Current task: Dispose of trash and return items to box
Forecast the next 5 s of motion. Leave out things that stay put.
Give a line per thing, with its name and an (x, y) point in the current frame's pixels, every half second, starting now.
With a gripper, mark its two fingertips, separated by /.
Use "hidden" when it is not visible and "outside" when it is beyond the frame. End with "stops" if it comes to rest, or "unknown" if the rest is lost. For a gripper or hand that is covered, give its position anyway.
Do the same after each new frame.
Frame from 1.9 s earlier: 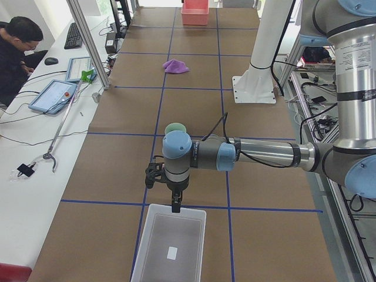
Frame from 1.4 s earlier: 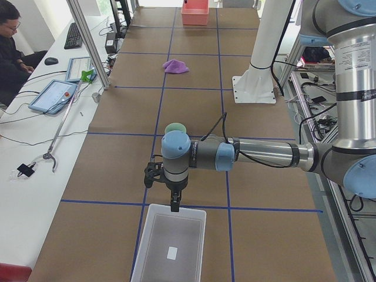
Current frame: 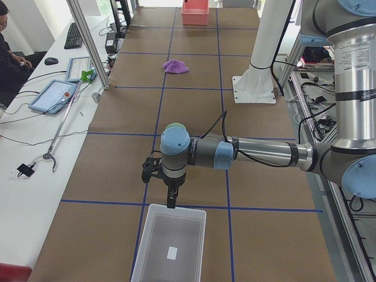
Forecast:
yellow cup: hidden hidden (177, 159) (177, 159) (177, 159) (177, 159) (176, 159) (174, 162) (172, 165) (173, 177) (181, 207)
robot's left gripper: (172, 206)/(176, 186) (168, 203)/(172, 183) (165, 186)/(167, 167) (170, 168)/(171, 151) (172, 170)/(172, 154) (172, 167)/(173, 152) (175, 166)/(175, 155) (177, 162)/(177, 160) (176, 158)/(176, 158) (167, 181)/(167, 180) (173, 222)/(173, 221)
robot's right gripper: (186, 8)/(187, 4) (186, 8)/(186, 3) (186, 7)/(186, 3) (186, 7)/(186, 2) (186, 8)/(186, 3) (186, 8)/(186, 3) (186, 9)/(186, 4) (186, 9)/(186, 4) (186, 10)/(186, 5) (185, 10)/(184, 6) (182, 16)/(182, 11)

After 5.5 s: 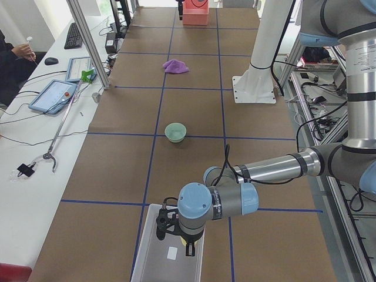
yellow cup: (189, 240) hidden hidden hidden hidden hidden hidden hidden (193, 229) stops
robot's left gripper: (189, 243)/(190, 242) (185, 237)/(185, 237) (184, 234)/(184, 233) (186, 228)/(186, 228) (188, 228)/(188, 228) (189, 230)/(189, 230) (191, 234)/(191, 233) (193, 239)/(193, 233) (188, 243)/(190, 221) (174, 232)/(176, 209) (147, 220)/(149, 195)
robot's right gripper: (181, 25)/(181, 20) (181, 31)/(181, 26) (181, 34)/(181, 28) (181, 34)/(181, 28) (181, 34)/(181, 29) (181, 34)/(181, 29) (181, 34)/(181, 29) (181, 35)/(181, 29) (181, 35)/(180, 30) (180, 45)/(179, 39) (178, 60)/(178, 54)

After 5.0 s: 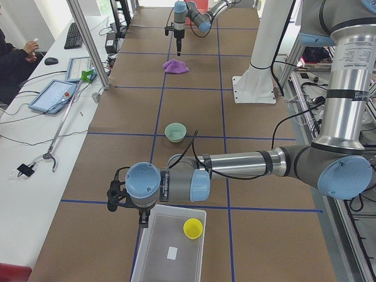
purple cloth: (176, 66) (176, 66) (176, 66) (175, 66) (176, 55) (178, 35) (181, 16) (186, 10) (191, 5) (195, 2) (195, 4)
robot's left gripper: (147, 220)/(149, 195) (140, 216)/(142, 191) (138, 215)/(141, 189) (139, 214)/(142, 188) (137, 208)/(140, 182) (138, 163)/(137, 141) (144, 150)/(143, 132) (144, 147)/(142, 131) (141, 145)/(140, 129) (140, 147)/(139, 131) (138, 156)/(138, 141)
robot's right gripper: (178, 60)/(178, 54) (176, 65)/(176, 60) (177, 70)/(177, 65) (177, 71)/(177, 68) (171, 64)/(171, 64) (170, 45)/(170, 44) (180, 19)/(180, 19) (187, 2)/(187, 2) outside (195, 3)/(195, 3) (196, 5)/(196, 5)

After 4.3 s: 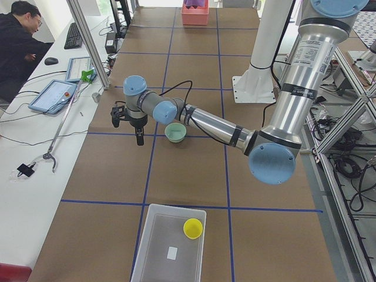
light green bowl: (175, 132) (175, 132) (175, 132) (175, 132) (175, 132) (175, 132) (175, 133) (175, 128) (169, 129) (161, 149) (161, 184)
purple cloth: (194, 2) (195, 3) (194, 7) (192, 10) stops
robot's left gripper: (141, 145)/(140, 129) (138, 154)/(138, 139) (141, 154)/(141, 139) (148, 148)/(148, 134) (162, 143)/(162, 129) (173, 144)/(172, 132) (176, 146)/(175, 138) (179, 138)/(179, 137) (169, 133)/(169, 132) (159, 159)/(159, 159) (170, 208)/(170, 207)
robot's right gripper: (194, 1)/(194, 1) (195, 5)/(195, 4) (195, 5)/(195, 3) outside outside outside (177, 2)/outside (178, 6)/(179, 3) (177, 14)/(178, 11) (178, 26)/(178, 22) (178, 28)/(179, 23)

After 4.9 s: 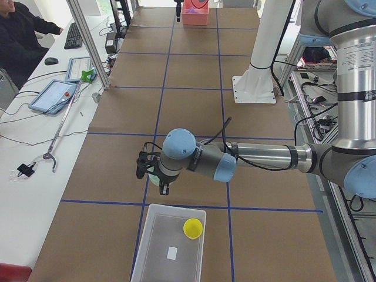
light green bowl: (161, 176) (162, 205) (164, 235) (165, 257) stops
robot's left gripper: (164, 194)/(164, 193) (178, 242)/(178, 241) (168, 270)/(168, 269) (167, 280)/(167, 279) (166, 280)/(166, 279) (166, 272)/(166, 271) (167, 270)/(167, 269) (165, 279)/(166, 258) (149, 271)/(152, 244) (116, 238)/(119, 209) (128, 190)/(129, 166)

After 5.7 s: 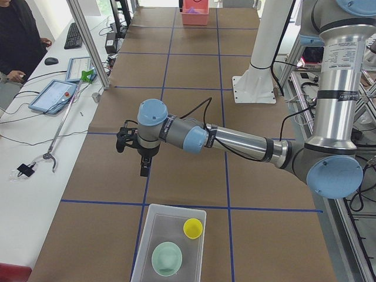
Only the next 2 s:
robot's left gripper: (144, 174)/(147, 154) (158, 192)/(161, 172) (162, 210)/(165, 189) (158, 207)/(162, 186) (158, 206)/(163, 185)
robot's right gripper: (181, 18)/(182, 13) (184, 12)/(185, 8) stops

